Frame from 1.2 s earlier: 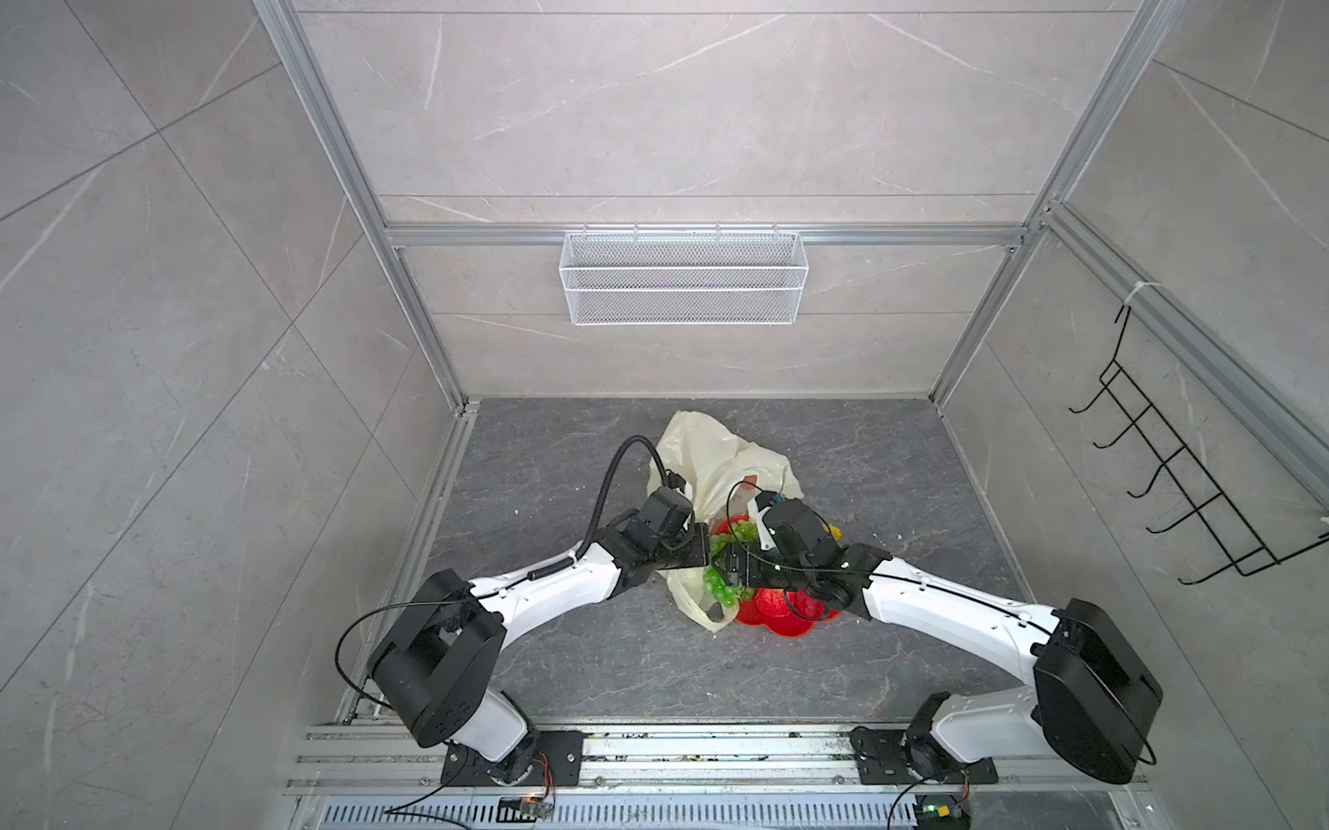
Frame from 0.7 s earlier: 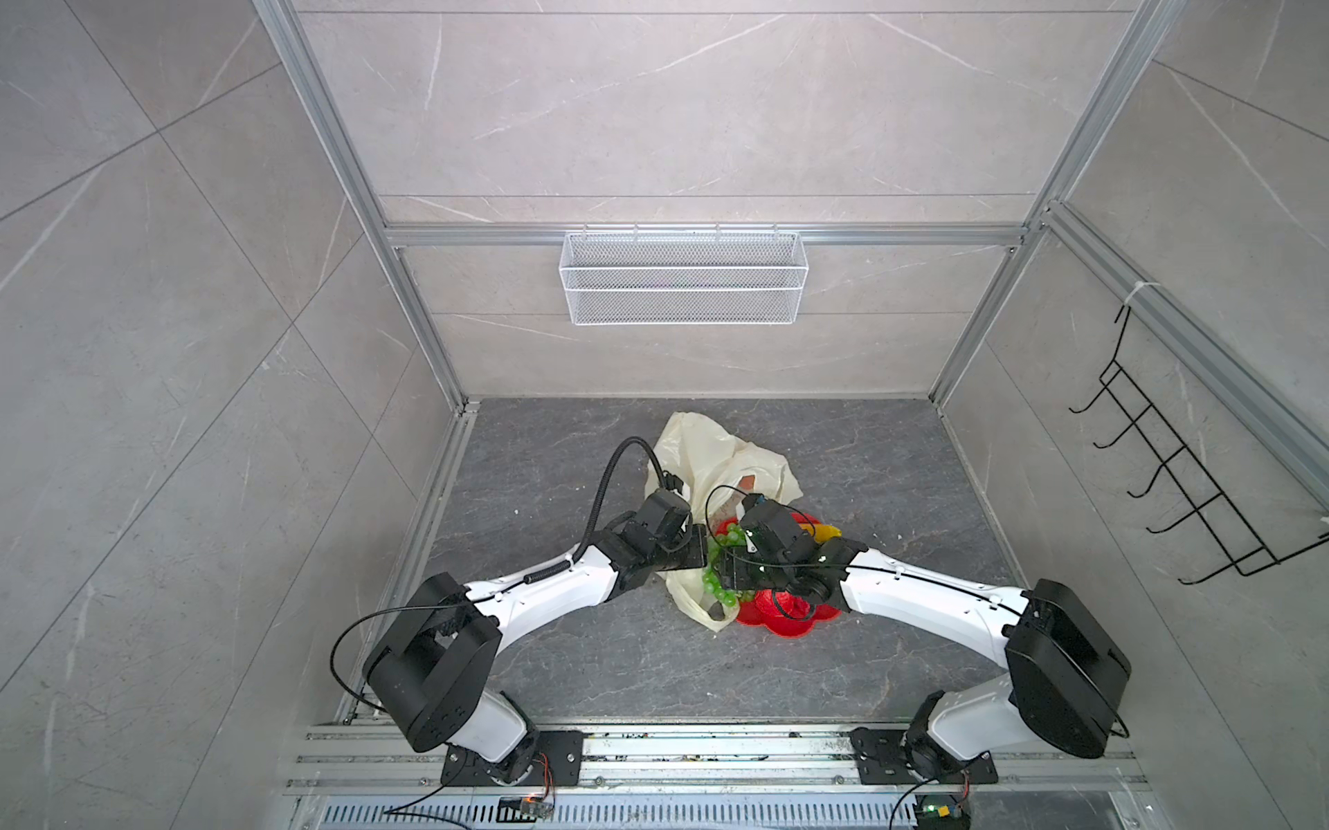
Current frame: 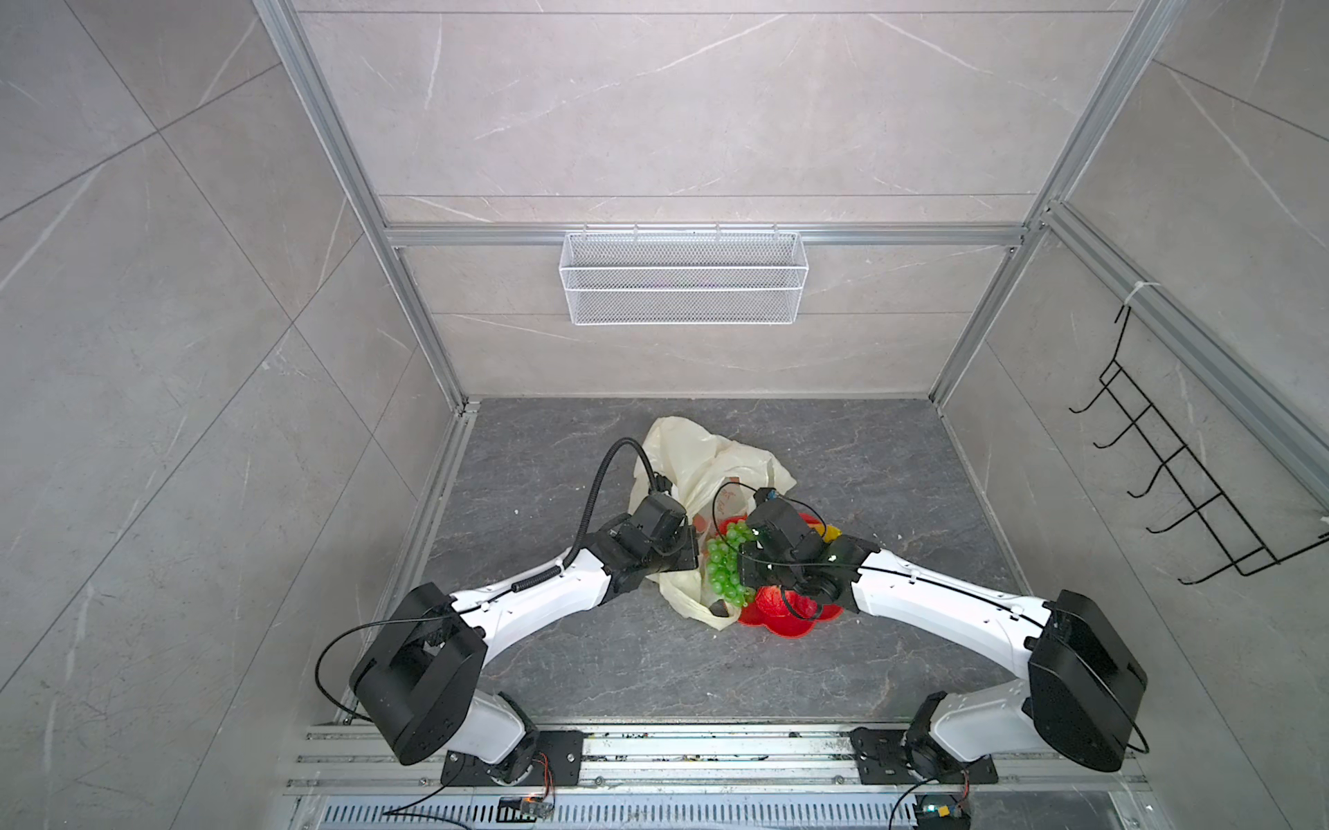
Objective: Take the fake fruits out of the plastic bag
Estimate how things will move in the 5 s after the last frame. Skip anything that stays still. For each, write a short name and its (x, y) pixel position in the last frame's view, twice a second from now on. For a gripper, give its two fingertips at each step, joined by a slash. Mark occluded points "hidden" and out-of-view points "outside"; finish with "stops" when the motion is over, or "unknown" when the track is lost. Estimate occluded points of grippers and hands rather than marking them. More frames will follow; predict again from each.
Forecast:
cream plastic bag: (704, 515) (678, 515) (653, 516) (639, 509) (666, 455) (683, 428) stops
robot's left gripper: (697, 541)/(698, 541) (671, 547)/(673, 547) (603, 529)/(606, 528) (582, 538)/(585, 537) (630, 455)/(632, 454) (651, 421)/(674, 418) (636, 430)/(685, 427) (642, 549)/(681, 541) (707, 609)/(731, 602) (727, 608)/(746, 602) (738, 603)/(745, 601)
robot's right gripper: (739, 558)/(747, 557) (755, 550)/(763, 550) (753, 557)/(765, 556) (740, 558)/(778, 553) (753, 544)/(796, 539) (778, 542)/(823, 539) (786, 540)/(833, 540) (801, 541)/(848, 543) stops

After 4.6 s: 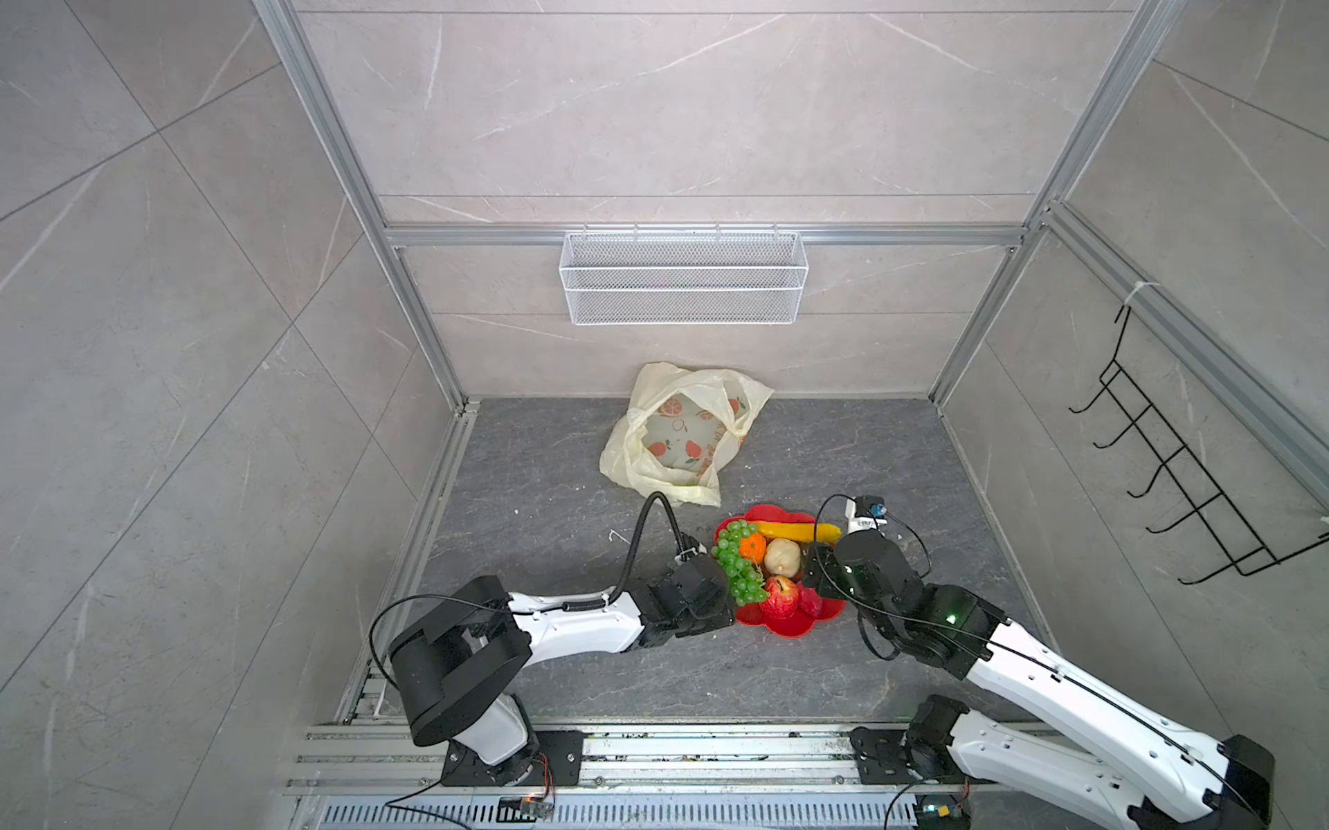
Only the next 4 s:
green grape bunch: (739, 562) (739, 563) (737, 565) (693, 570) (669, 574) stops
red flower-shaped bowl: (781, 571) (781, 574) (779, 577) (737, 583) (714, 586) stops
long yellow fruit: (800, 531) (800, 535) (798, 541) (758, 545) (736, 547) stops
small orange: (754, 548) (755, 550) (754, 552) (713, 558) (691, 562) stops
round beige fruit: (783, 558) (783, 562) (781, 567) (742, 571) (720, 574) stops
round green fruit: (820, 564) (819, 571) (817, 578) (779, 581) (759, 582) stops
red apple: (781, 596) (778, 600) (772, 604) (732, 609) (711, 611) stops
dark red fruit: (810, 600) (808, 605) (804, 611) (763, 616) (742, 618) stops
robot's left gripper: (731, 607)/(747, 602) (736, 605)/(742, 603) (728, 600)/(730, 600) (681, 602)/(682, 602) (654, 617)/(666, 612) (616, 626)/(644, 619) (530, 533)/(585, 521) (487, 519)/(539, 508) (491, 525)/(542, 516)
robot's right gripper: (803, 547)/(850, 551) (801, 549)/(848, 552) (800, 549)/(847, 553) (806, 549)/(855, 553) (807, 545)/(856, 549) (827, 533)/(879, 541) (835, 508)/(897, 517) (842, 506)/(901, 508) (832, 507)/(886, 505)

